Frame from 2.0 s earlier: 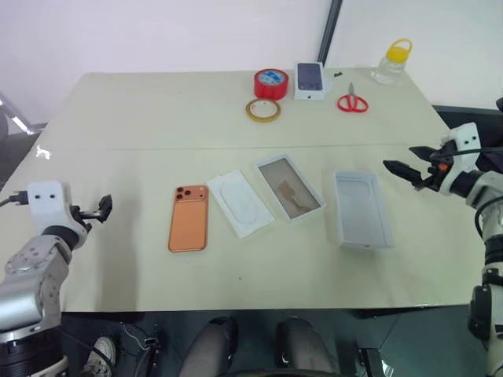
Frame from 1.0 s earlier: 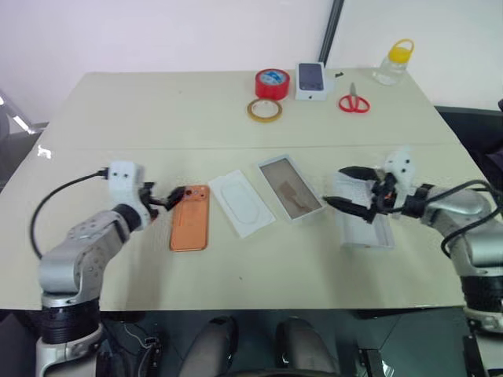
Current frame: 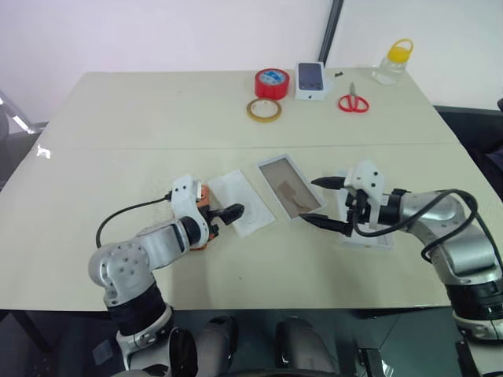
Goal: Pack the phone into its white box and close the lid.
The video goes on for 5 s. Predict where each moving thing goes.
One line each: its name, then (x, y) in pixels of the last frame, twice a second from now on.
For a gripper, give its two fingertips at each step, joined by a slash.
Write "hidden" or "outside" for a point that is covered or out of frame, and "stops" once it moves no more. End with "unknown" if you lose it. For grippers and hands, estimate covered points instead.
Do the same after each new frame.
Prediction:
white insert tray: (240, 203) (246, 202) (245, 196) (240, 185) (230, 172) (225, 164) (242, 179) (259, 193) (267, 205) (264, 208) (262, 208)
white box base with brown interior: (290, 188) (293, 188) (295, 188) (295, 188) (291, 194) (284, 202) (277, 205) (271, 208) (269, 209) (267, 209) (264, 209)
left gripper: (244, 207)/(233, 214) (239, 207)/(237, 215) (233, 200)/(233, 208) (229, 188)/(225, 195) (219, 176)/(215, 182) (212, 169)/(209, 175) (229, 182)/(225, 187) (245, 194)/(240, 200) (252, 197)/(247, 203) (230, 189)/(221, 189) (204, 204)/(189, 194)
right gripper: (299, 215)/(310, 182) (292, 219)/(303, 184) (289, 224)/(298, 189) (295, 230)/(299, 203) (295, 230)/(295, 219) (286, 231)/(287, 224) (292, 227)/(294, 213) (297, 223)/(301, 202) (297, 217)/(301, 193) (282, 203)/(285, 188) (260, 193)/(262, 190)

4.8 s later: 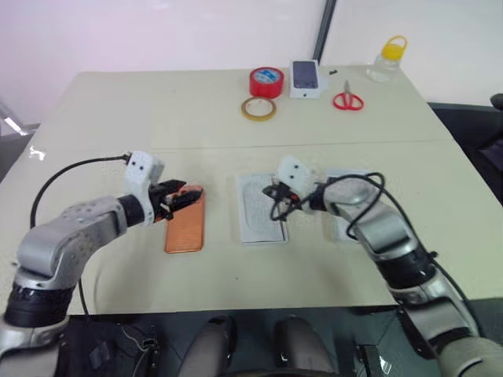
orange phone: (184, 218) (184, 218) (184, 218) (184, 218) (184, 218) (187, 218) (189, 217) (191, 216) (200, 213) (243, 193) (261, 199)
left gripper: (202, 192)/(186, 183) (206, 224)/(192, 210) (209, 236)/(196, 221) (173, 204)/(150, 201) (180, 205)/(159, 208) (196, 212)/(179, 218) (198, 213)/(187, 219) (195, 215)/(189, 220) (201, 214)/(195, 220) (243, 194)/(238, 199) (264, 193)/(255, 199)
right gripper: (263, 192)/(264, 188) (257, 195)/(258, 192) (257, 200)/(259, 197) (230, 195)/(232, 192) (210, 209)/(211, 206) (201, 221)/(202, 218) (201, 221)/(202, 218) (212, 209)/(213, 206) (232, 198)/(233, 195) (283, 180)/(285, 177) (306, 187)/(309, 184)

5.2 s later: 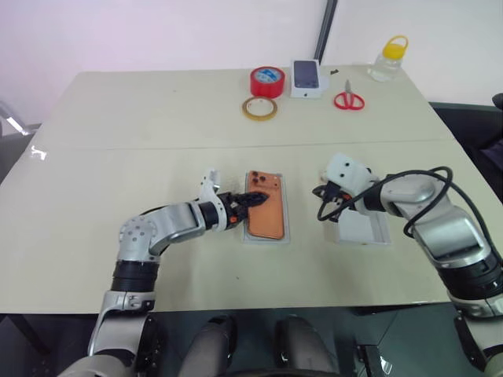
orange phone: (265, 205) (264, 207) (264, 207) (264, 207) (286, 211) (317, 223) (315, 222) (315, 222) (315, 222) (310, 221) (310, 221)
white box base with brown interior: (264, 209) (264, 209) (264, 209) (264, 209) (287, 213) (317, 225) (316, 224) (316, 224) (316, 224) (311, 223) (311, 223)
white box lid with orange phone picture: (358, 207) (358, 207) (358, 207) (358, 207) (369, 210) (369, 210) (369, 210) (369, 210) (370, 210) (356, 148) (271, 192)
left gripper: (269, 196)/(259, 201) (266, 200)/(253, 203) (213, 186)/(197, 180) (236, 199)/(233, 202) (265, 210)/(262, 214) (292, 225)/(288, 226) (283, 218)/(280, 219) (257, 189)/(254, 192) (267, 221)/(264, 223) (255, 201)/(251, 203) (228, 184)/(225, 186)
right gripper: (312, 192)/(314, 189) (304, 192)/(307, 189) (301, 196)/(303, 192) (288, 207)/(290, 203) (304, 212)/(306, 209) (332, 222)/(334, 219) (341, 212)/(343, 209) (338, 207)/(358, 197) (338, 211)/(352, 206) (337, 155)/(344, 155) (262, 192)/(270, 197)

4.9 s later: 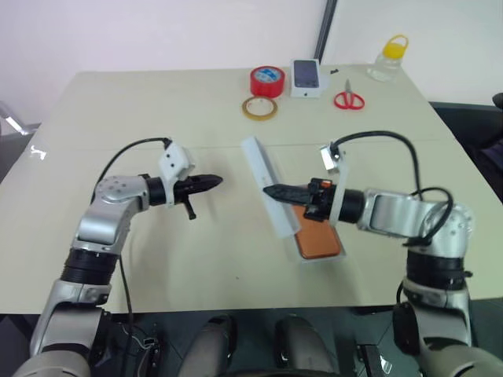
white box lid with orange phone picture: (271, 187) (268, 214) (294, 214) (293, 216) (293, 218) (299, 218) (309, 218) (315, 219) stops
left gripper: (223, 179)/(220, 181) (248, 203)/(245, 205) (281, 218)/(278, 219) (275, 219)/(272, 220) (269, 220)/(266, 222) (273, 221)/(269, 223) (282, 222)/(279, 224) (290, 227)/(287, 229) (292, 229)/(289, 231) (280, 214)/(277, 216) (293, 194)/(289, 196)
right gripper: (263, 189)/(271, 193) (260, 204)/(267, 210) (309, 182)/(332, 175) (312, 194)/(326, 188) (315, 205)/(321, 201) (321, 211)/(323, 208) (331, 214)/(332, 210) (337, 214)/(339, 210) (339, 218)/(341, 215) (355, 215)/(357, 213) (340, 238)/(342, 235)

